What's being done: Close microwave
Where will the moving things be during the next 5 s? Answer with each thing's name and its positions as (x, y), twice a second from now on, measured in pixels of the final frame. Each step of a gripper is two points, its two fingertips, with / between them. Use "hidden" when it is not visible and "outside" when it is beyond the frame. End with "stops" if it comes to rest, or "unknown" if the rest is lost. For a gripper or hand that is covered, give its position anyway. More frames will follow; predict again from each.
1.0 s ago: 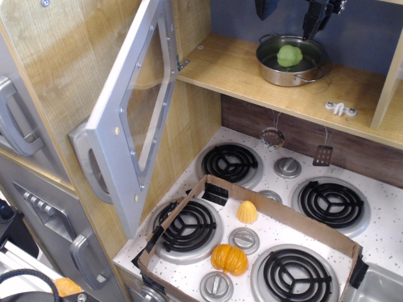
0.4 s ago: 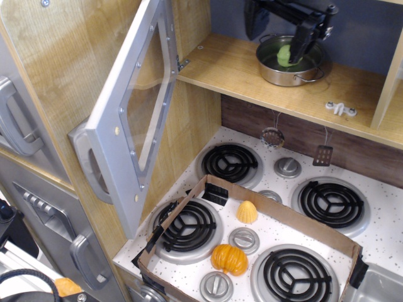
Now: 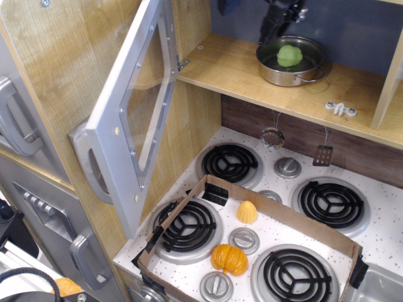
grey microwave door: (140, 101) (140, 101) (140, 101) (140, 101) (140, 101) (164, 102) (208, 95) (251, 77) (271, 62) (278, 52) (279, 50)
black robot gripper: (224, 14)/(263, 43) (149, 3)/(187, 34) (86, 0)/(123, 34) (64, 16)/(99, 51) (59, 42)/(92, 75) (95, 60)/(128, 85) (149, 65)/(183, 84) (205, 67)/(238, 87) (234, 48)/(267, 67) (249, 39)/(283, 62) (253, 35)/(287, 58)

